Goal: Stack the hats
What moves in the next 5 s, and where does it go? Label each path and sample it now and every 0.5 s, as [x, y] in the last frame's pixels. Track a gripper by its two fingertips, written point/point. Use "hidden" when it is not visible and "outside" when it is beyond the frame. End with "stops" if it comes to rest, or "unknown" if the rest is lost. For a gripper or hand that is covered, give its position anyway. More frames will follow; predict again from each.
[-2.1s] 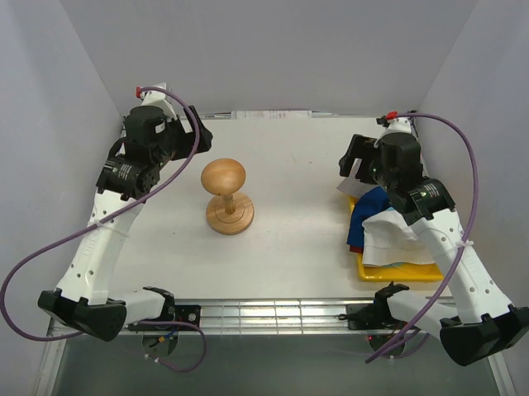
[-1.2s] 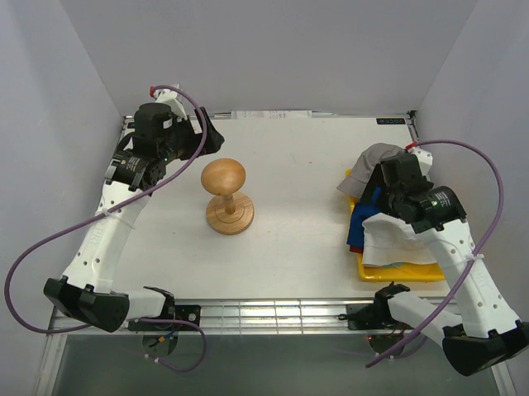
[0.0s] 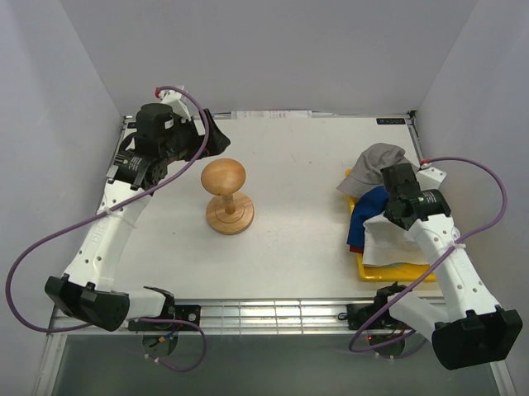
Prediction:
white bucket hat: [398, 238] [394, 220] [381, 174] [322, 132] [262, 127] [229, 145] [221, 169] [224, 184] [226, 191] [231, 194] [229, 195]
robot's left gripper: [203, 145]/[229, 140] [206, 147]/[231, 142] [206, 148]/[231, 142] [193, 112]/[219, 102] [184, 104]/[209, 90] [171, 101]/[197, 86] [171, 103]/[197, 87] [176, 115]/[201, 101] [185, 136]/[210, 123] [188, 150]/[212, 138] [190, 154]/[214, 142]
robot's right gripper: [399, 217]/[411, 223] [402, 196]/[402, 196] [388, 143]/[388, 143] [322, 101]/[322, 101] [256, 91]/[256, 91] [216, 120]/[216, 120] [214, 138]/[214, 138] [223, 161]/[223, 161] [224, 159]/[226, 160] [222, 160]/[229, 161] [237, 164]/[249, 165]

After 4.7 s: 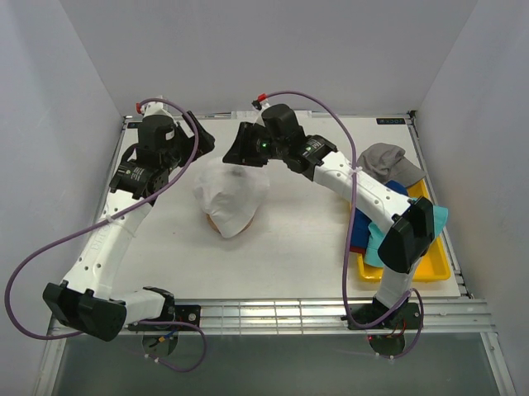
robot's left gripper: [188, 150]/[212, 138] [192, 157]/[216, 146] [195, 163]/[219, 153] [197, 165]/[221, 156] [197, 171]/[221, 162] [193, 172]/[217, 162] [190, 173]/[214, 163] [187, 175]/[211, 165] [187, 172]/[211, 162] [204, 138]/[226, 128] [213, 138]/[234, 129]
robot's right gripper: [224, 159]/[233, 160] [238, 165]/[249, 166] [242, 167]/[243, 167] [247, 173]/[247, 173] [247, 175]/[247, 175] [244, 170]/[248, 170] [245, 167]/[252, 167] [248, 162]/[257, 163] [286, 157]/[295, 158] [370, 198]/[379, 202] [392, 209]/[400, 214]

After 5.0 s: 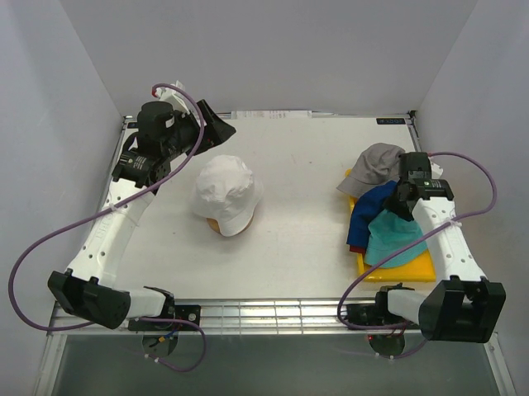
teal bucket hat: [401, 234] [400, 235] [399, 237] [398, 239] [397, 215] [396, 203] [392, 210] [389, 216] [387, 210] [383, 189] [353, 154]
dark blue bucket hat: [377, 215] [377, 215] [377, 215] [377, 214] [379, 190] [381, 178] [377, 187] [375, 192] [375, 191] [378, 195] [378, 195]
robot's left gripper: [213, 138]/[234, 129] [214, 140]/[235, 131] [213, 145]/[234, 136] [213, 148]/[234, 139] [213, 150]/[234, 141] stops
robot's right gripper: [391, 210]/[400, 215] [391, 206]/[403, 214] [386, 211]/[398, 218] [393, 217]/[393, 217] [406, 179]/[406, 179] [410, 178]/[410, 178] [393, 187]/[393, 187] [384, 185]/[394, 190] [386, 195]/[386, 195] [401, 166]/[401, 166] [376, 136]/[376, 136]

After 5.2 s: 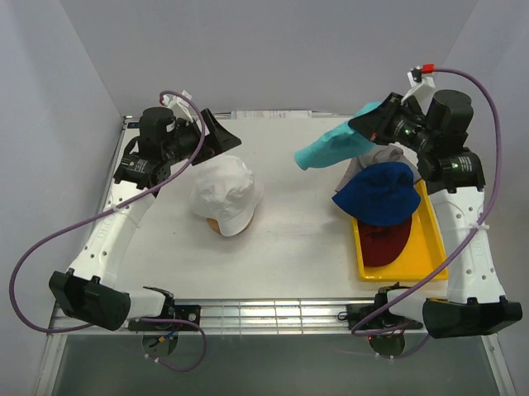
teal bucket hat: [341, 139] [273, 118] [253, 119] [246, 123] [242, 127] [241, 134] [246, 141] [250, 145] [252, 133] [243, 143] [238, 135]
robot's left gripper: [219, 150]/[239, 140] [231, 144]/[232, 124] [230, 141]/[224, 117] [230, 150]/[223, 126] [230, 155]/[223, 132] [230, 154]/[224, 132] [229, 150]/[226, 138] [228, 147]/[229, 132] [229, 147]/[229, 131] [229, 139]/[228, 137] [223, 119]/[223, 119]
robot's right gripper: [350, 121]/[350, 121] [284, 97]/[284, 97] [264, 96]/[264, 96] [253, 96]/[253, 96] [248, 101]/[248, 101] [246, 116]/[246, 116] [249, 125]/[249, 125] [246, 131]/[246, 131] [251, 116]/[251, 116] [250, 121]/[250, 121] [249, 117]/[255, 114]

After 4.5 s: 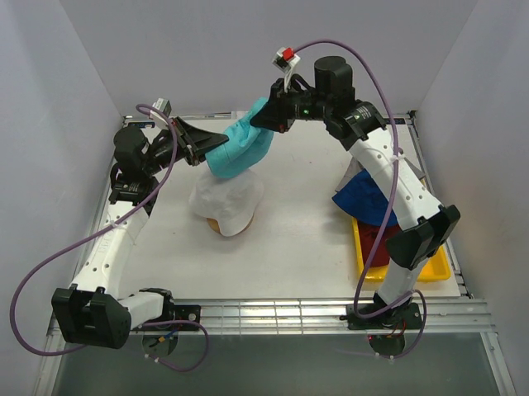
teal bucket hat: [241, 143] [238, 134] [235, 126] [237, 125] [237, 124] [242, 132] [245, 142] [235, 161] [229, 169] [226, 174] [224, 179]
robot's left gripper: [228, 138]/[228, 138] [223, 118]/[223, 118] [223, 99]/[223, 99] [223, 98]/[223, 98] [223, 97]/[223, 97] [225, 106]/[225, 106] [226, 135]/[226, 135] [214, 152]/[214, 152] [203, 162]/[203, 161] [196, 172]/[199, 168] [191, 180]/[198, 172]
robot's right gripper: [250, 121]/[250, 121] [248, 117]/[257, 113] [264, 115]/[285, 115] [272, 116]/[289, 120] [267, 115]/[278, 119] [268, 115]/[268, 115] [263, 119]/[263, 119] [247, 138]/[247, 138] [238, 145]/[238, 145] [230, 150]/[230, 150] [227, 156]/[227, 156]

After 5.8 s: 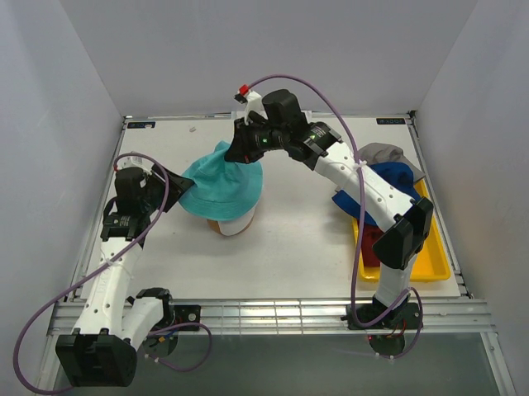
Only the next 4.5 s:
robot's left gripper: [181, 191]/[191, 180] [182, 194]/[188, 186] [183, 196]/[188, 190] [183, 196]/[188, 190] [183, 196]/[188, 190] [183, 196]/[188, 190] [183, 196]/[188, 190] [183, 196]/[188, 190] [183, 196]/[188, 190] [185, 200]/[189, 196]
robot's right gripper: [225, 158]/[225, 158] [227, 161]/[227, 161] [225, 162]/[233, 158] [239, 163]/[252, 158] [259, 169]/[270, 172] [256, 164]/[264, 169] [256, 167]/[264, 173] [256, 170]/[261, 175] [256, 171]/[258, 173] [259, 175]/[259, 175]

